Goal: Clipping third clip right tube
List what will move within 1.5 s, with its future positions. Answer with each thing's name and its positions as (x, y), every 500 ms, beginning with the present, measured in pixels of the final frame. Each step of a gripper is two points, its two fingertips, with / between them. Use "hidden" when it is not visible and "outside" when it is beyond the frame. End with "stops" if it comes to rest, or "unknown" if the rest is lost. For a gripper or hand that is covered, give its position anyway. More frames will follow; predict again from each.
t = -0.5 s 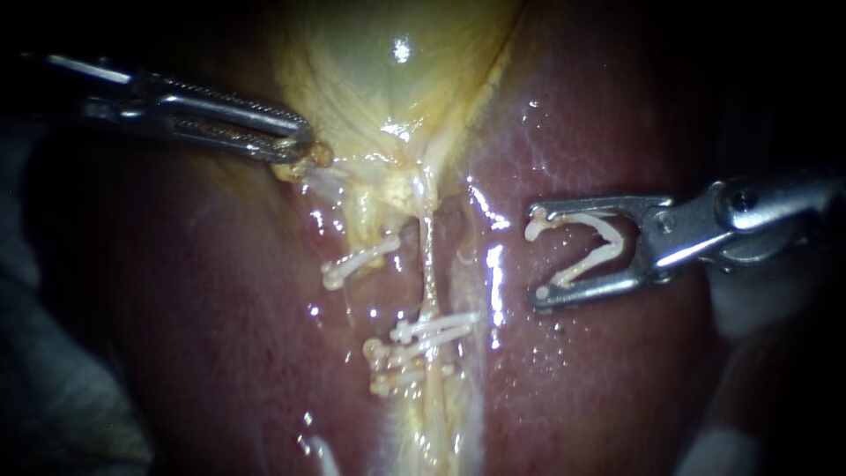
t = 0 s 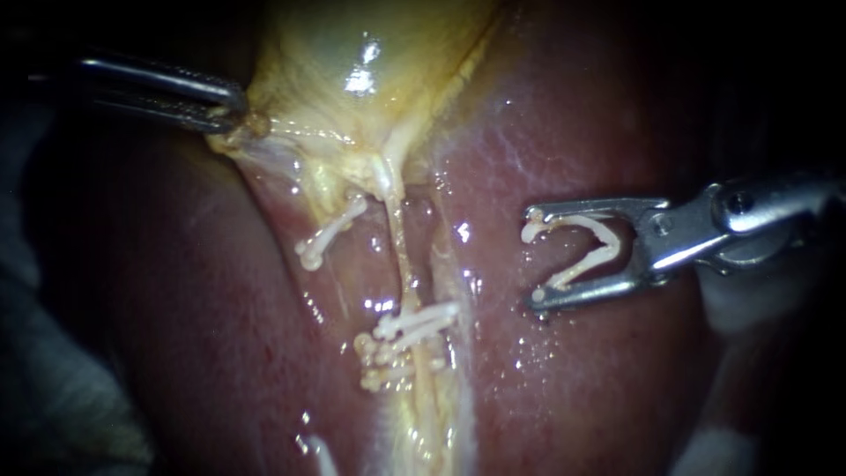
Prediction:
white surgical clip: (574, 251) (497, 255) (420, 254) (394, 251)
right gripper: (525, 213)/(530, 305) (453, 218)/(448, 300) (386, 229)/(373, 288) (351, 227)/(345, 282)

